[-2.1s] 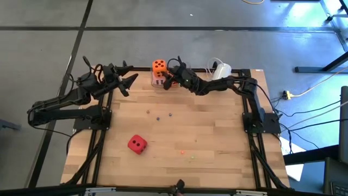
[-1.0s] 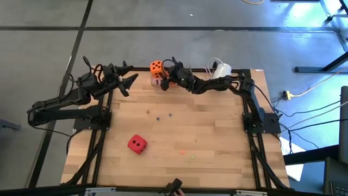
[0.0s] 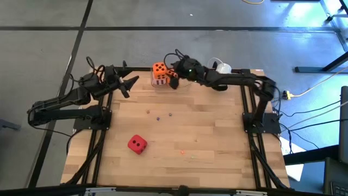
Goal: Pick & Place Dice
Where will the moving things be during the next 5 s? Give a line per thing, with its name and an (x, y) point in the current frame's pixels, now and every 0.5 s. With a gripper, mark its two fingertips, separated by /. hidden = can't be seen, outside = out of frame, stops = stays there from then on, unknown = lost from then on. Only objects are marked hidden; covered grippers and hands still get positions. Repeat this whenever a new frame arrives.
robot's left gripper: (134, 69)/(139, 76) (143, 96)/(145, 102) (137, 119)/(140, 126) (131, 134)/(135, 142) (128, 131)/(134, 136) (130, 138)/(136, 142) (129, 141)/(134, 145) (133, 143)/(135, 145) (135, 143)/(136, 145) stops
robot's right gripper: (166, 74)/(171, 65) (183, 84)/(187, 75) (187, 87)/(190, 78) (186, 88)/(190, 79) (186, 89)/(189, 80) (186, 89)/(189, 80) (186, 89)/(189, 80) (186, 89)/(189, 80) (186, 89)/(189, 80) (184, 100)/(184, 91) (179, 100)/(180, 90)

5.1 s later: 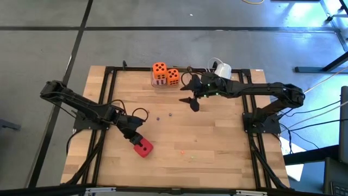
large red die: (144, 148) (144, 148) (144, 148) (145, 149) (145, 151) (147, 151) (149, 151) (153, 148) (160, 136) (171, 111) (173, 105)
robot's left gripper: (138, 143)/(139, 145) (136, 142)/(140, 146) (141, 142)/(145, 147) (138, 144)/(144, 148) (140, 147)/(145, 153) (142, 146)/(147, 150) (143, 146)/(146, 149) (149, 144)/(152, 147) (155, 134)/(157, 136) (166, 107)/(166, 108) (166, 103)/(166, 103)

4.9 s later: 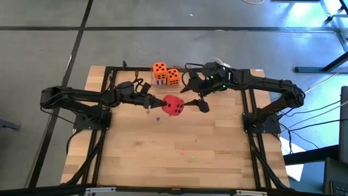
large red die: (173, 105) (173, 104) (172, 104) (172, 104) (173, 98) (177, 84) (180, 70) (175, 68) stops
robot's left gripper: (166, 103)/(166, 103) (167, 101)/(166, 101) (167, 98)/(167, 99) (167, 99)/(166, 100) (166, 97)/(165, 99) (162, 93)/(161, 95) (153, 83)/(152, 88) (153, 84)/(152, 89) (153, 87)/(152, 92) stops
robot's right gripper: (184, 105)/(181, 93) (179, 108)/(176, 97) (177, 106)/(176, 99) (177, 106)/(176, 100) (177, 107)/(176, 100) (183, 96)/(183, 90) (184, 73)/(185, 67) (178, 72)/(178, 66) (178, 72)/(178, 66) (177, 73)/(177, 67) (177, 74)/(177, 68)

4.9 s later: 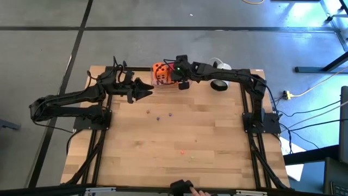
robot's left gripper: (153, 87)/(152, 92) (153, 87)/(152, 92) (153, 88)/(152, 93) (153, 89)/(152, 94) (153, 90)/(152, 95) (153, 89)/(152, 95) (150, 93)/(152, 100) (145, 103)/(148, 111) (147, 110)/(148, 117) stops
robot's right gripper: (177, 74)/(177, 68) (176, 75)/(175, 70) (176, 75)/(176, 66) (175, 71)/(175, 61) (172, 74)/(173, 64) (172, 73)/(175, 63) (188, 78)/(192, 68) (197, 69)/(204, 62) (194, 72)/(201, 65) stops

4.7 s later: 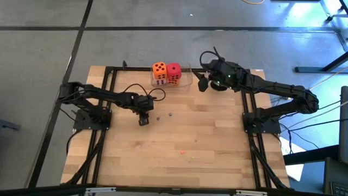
robot's left gripper: (148, 112)/(149, 117) (148, 112)/(149, 114) (155, 107)/(155, 108) (161, 86)/(162, 87) (163, 85)/(163, 86) (162, 84)/(163, 86) (161, 84)/(163, 86) (162, 80)/(165, 83) (161, 84)/(163, 88) (161, 90)/(163, 94) (161, 90)/(163, 94)
robot's right gripper: (194, 72)/(201, 65) (194, 72)/(201, 65) (194, 86)/(199, 78) (193, 88)/(197, 80) (192, 88)/(197, 80) (192, 91)/(196, 83) (192, 95)/(195, 86) (191, 116)/(192, 106) (191, 148)/(191, 138) (193, 160)/(192, 150) (193, 160)/(192, 153)

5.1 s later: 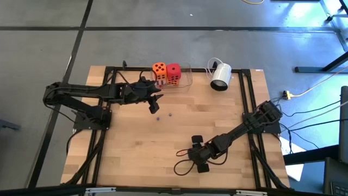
robot's left gripper: (161, 90)/(163, 94) (161, 90)/(163, 94) (155, 96)/(157, 100) (153, 98)/(155, 101) (153, 97)/(155, 100) (156, 103)/(158, 107) (157, 109)/(160, 115) (156, 109)/(160, 115) (156, 109)/(160, 115) (155, 109)/(158, 116) (156, 112)/(158, 119)
robot's right gripper: (193, 160)/(192, 154) (194, 156)/(194, 154) (191, 119)/(191, 117) (188, 81)/(189, 80) (187, 78)/(188, 77) (186, 81)/(187, 79) stops

